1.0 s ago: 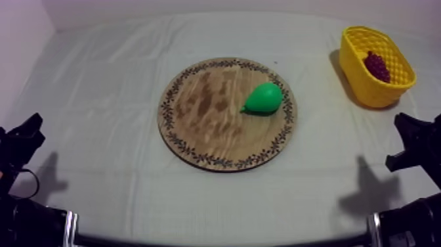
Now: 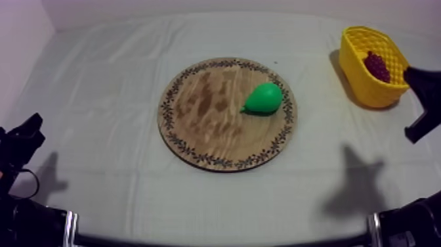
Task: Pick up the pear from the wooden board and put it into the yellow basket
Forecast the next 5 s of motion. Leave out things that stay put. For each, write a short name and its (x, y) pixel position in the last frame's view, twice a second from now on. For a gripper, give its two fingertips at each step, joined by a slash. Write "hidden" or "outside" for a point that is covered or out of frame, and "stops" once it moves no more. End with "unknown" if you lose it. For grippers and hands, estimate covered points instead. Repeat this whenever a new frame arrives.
green pear: (263, 99) (263, 99) (263, 99) (263, 99) (263, 99) (263, 99) (263, 99) (263, 99) (263, 99) (266, 88) (289, 37)
robot's right gripper: (409, 77)/(410, 76) (383, 2)/(383, 1) outside (285, 19)/(285, 19) (279, 48)/(282, 36) (275, 72)/(282, 32) (271, 91)/(276, 52) (270, 106)/(275, 70) (267, 114)/(272, 81) (265, 108)/(269, 85) (285, 48)/(296, 25)

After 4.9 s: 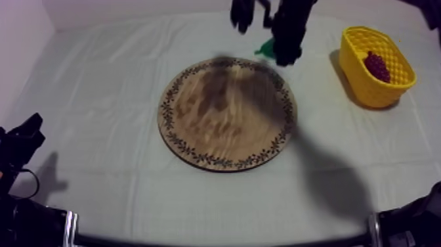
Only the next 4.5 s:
green pear: (277, 46) (338, 1) (378, 24) (393, 50) (379, 73) (378, 80) (378, 84) stops
robot's right gripper: (278, 63)/(287, 40) outside (389, 14)/(412, 12) (379, 55)/(402, 53) (363, 58)/(392, 54) (387, 41)/(416, 39) (402, 60)/(428, 54) (398, 113)/(415, 106) (402, 121)/(404, 121) (402, 120)/(403, 120)

